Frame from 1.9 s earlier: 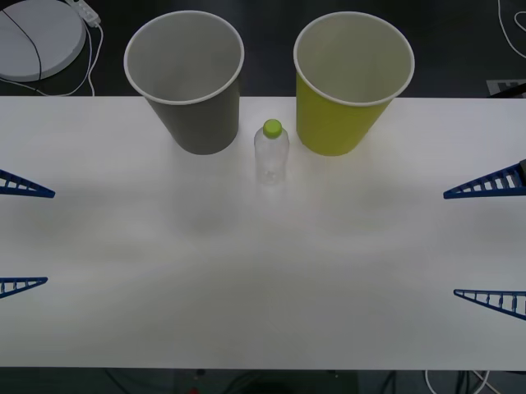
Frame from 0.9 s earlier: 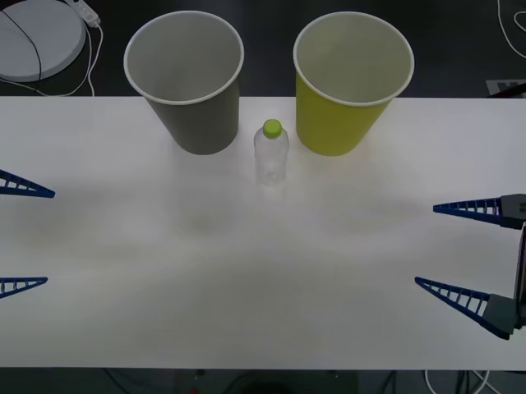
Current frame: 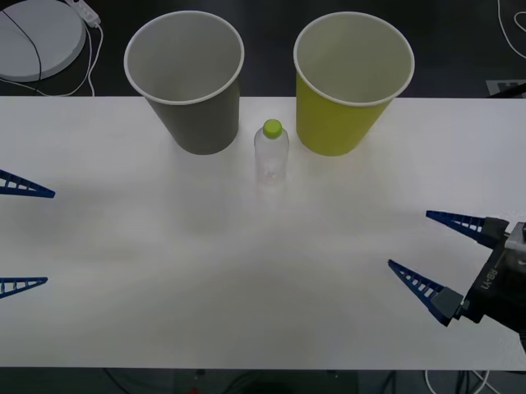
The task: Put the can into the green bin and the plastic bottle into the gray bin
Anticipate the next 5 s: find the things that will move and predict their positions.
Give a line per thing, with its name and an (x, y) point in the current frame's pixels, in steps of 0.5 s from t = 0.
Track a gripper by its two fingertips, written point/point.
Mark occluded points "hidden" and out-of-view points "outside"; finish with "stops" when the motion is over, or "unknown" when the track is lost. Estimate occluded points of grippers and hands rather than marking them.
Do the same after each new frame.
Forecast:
robot's right gripper: (392, 263)/(427, 217) (371, 256)/(408, 212) (341, 241)/(382, 203) (323, 223)/(368, 189) (305, 214)/(352, 183) (294, 201)/(338, 172) (279, 194)/(322, 166) (270, 189)/(313, 162) (265, 178)/(307, 152) (257, 173)/(299, 147) (247, 166)/(289, 141)

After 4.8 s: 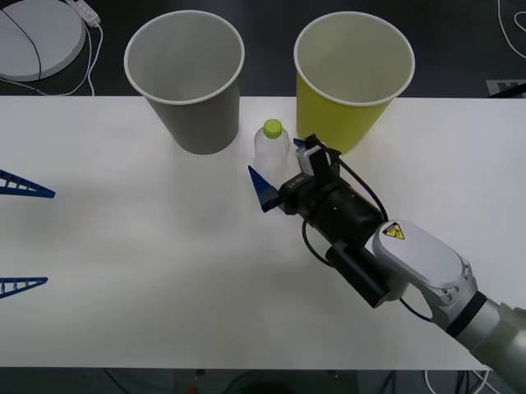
clear plastic bottle with green cap: (271, 154) (271, 154) (271, 154) (269, 153) (272, 155) (278, 159) (286, 160) (295, 161) (307, 158) (330, 150) (357, 144)
robot's right gripper: (250, 169)/(292, 144) (243, 163)/(285, 138) (239, 160)/(281, 135) (248, 154)/(270, 141) (257, 149)/(263, 146) (267, 156)/(272, 152) (279, 162)/(285, 158) (280, 156)/(286, 152) (290, 151)/(297, 147) (320, 141)/(326, 138) (349, 134)/(355, 131)

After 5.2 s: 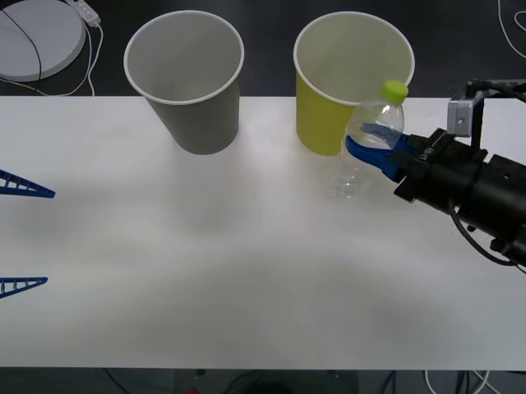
clear plastic bottle with green cap: (368, 141) (371, 137) (366, 109) (364, 81) (344, 53) (320, 25) (292, 2) (258, 0) (226, 0) (196, 0) (185, 0)
robot's right gripper: (349, 136)/(354, 132) (348, 135)/(352, 129) (342, 109)/(346, 104) (339, 81)/(343, 76) (316, 47)/(321, 43) (293, 11)/(297, 7) outside outside outside outside outside

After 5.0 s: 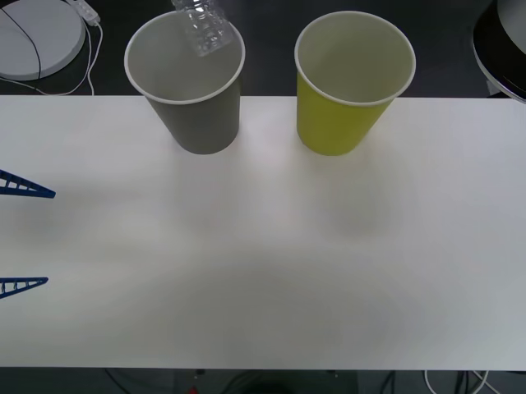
clear plastic bottle with green cap: (185, 0) (179, 0) (178, 2) (185, 26) (203, 91) (211, 107) stops
robot's right gripper: outside outside outside outside outside outside (145, 2)/outside (164, 22)/outside (194, 51)/(228, 15) (226, 87)/(251, 43) (253, 129)/(271, 76)

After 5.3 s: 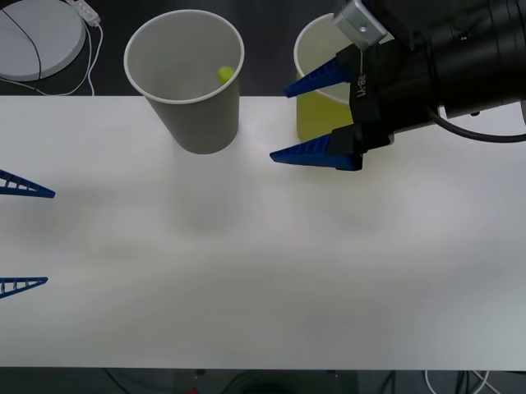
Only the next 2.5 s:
robot's right gripper: (273, 153)/(285, 94) (314, 188)/(316, 119) (358, 229)/(351, 149) (389, 267)/(375, 177) (403, 292)/(386, 198) (408, 294)/(392, 203)

